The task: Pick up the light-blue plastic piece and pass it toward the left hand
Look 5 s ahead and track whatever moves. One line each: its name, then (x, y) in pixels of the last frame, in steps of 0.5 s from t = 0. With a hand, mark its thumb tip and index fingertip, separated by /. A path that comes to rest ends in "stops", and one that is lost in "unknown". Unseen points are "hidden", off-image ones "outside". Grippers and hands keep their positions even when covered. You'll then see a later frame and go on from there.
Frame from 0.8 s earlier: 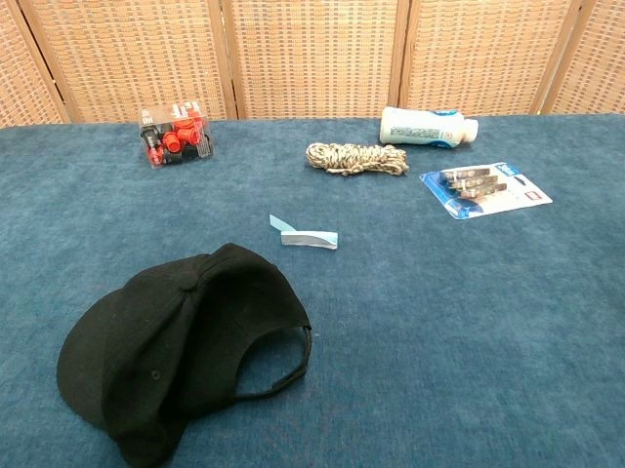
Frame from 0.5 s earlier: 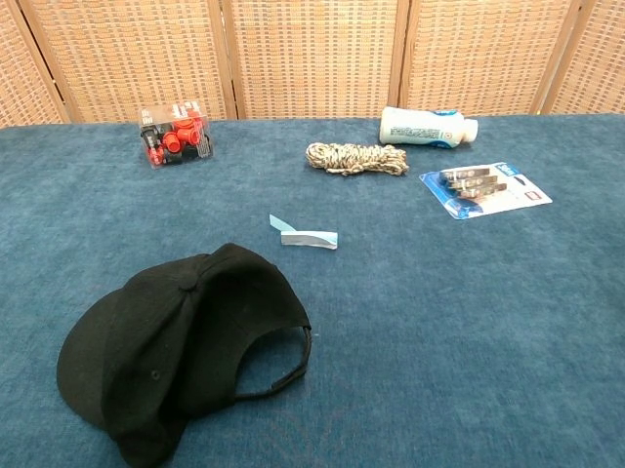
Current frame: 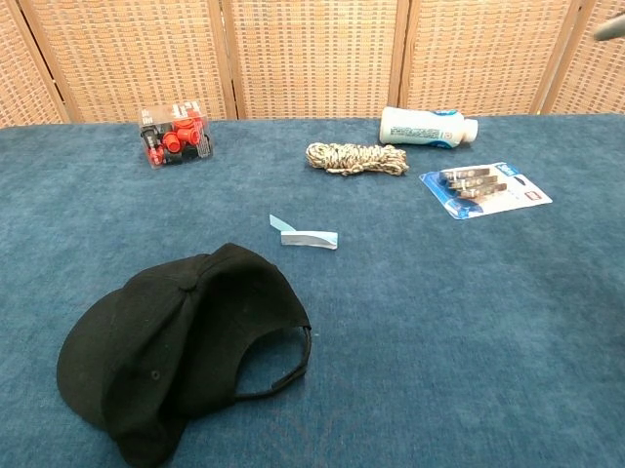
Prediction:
light-blue plastic piece: (309, 238) (309, 238) (309, 238) (309, 238) (308, 238) (305, 236) (298, 229) (298, 180) (311, 169) (321, 162) (325, 163)
thin light-blue strip: (293, 230) (293, 230) (293, 230) (293, 230) (293, 230) (289, 230) (280, 224) (275, 175) (289, 163) (299, 156) (303, 157)
left robot hand: outside outside outside outside outside outside outside outside outside (235, 144)/(254, 104) (266, 147)/(276, 121)
right robot hand: (596, 36)/(620, 2) (404, 185)/(373, 141) (363, 218)/(344, 187) (329, 243)/(322, 224) (328, 241)/(324, 228) (324, 238)/(321, 229) (315, 230)/(314, 220) (316, 180)/(313, 170) (330, 169)/(328, 158) (341, 161)/(339, 151) (345, 162)/(343, 152)

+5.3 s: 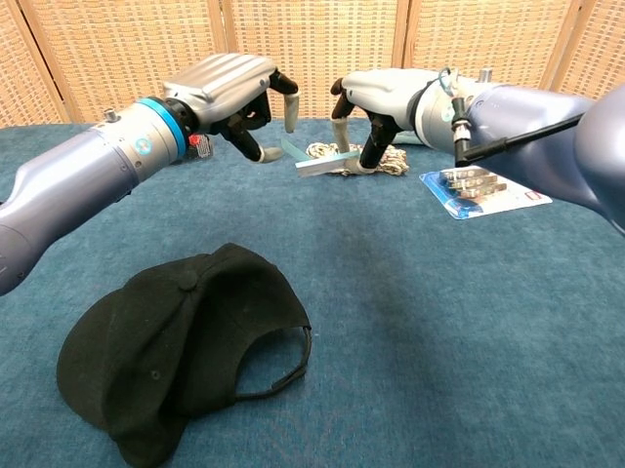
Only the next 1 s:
light-blue plastic piece: (327, 164) (332, 161) (360, 155)
thin light-blue strip: (305, 158) (311, 157) (259, 153)
left robot hand: (280, 152)/(290, 131) (294, 150)/(295, 137) (245, 151)/(246, 144)
right robot hand: (347, 164)/(345, 153) (352, 160)/(351, 150) (379, 154)/(376, 144)

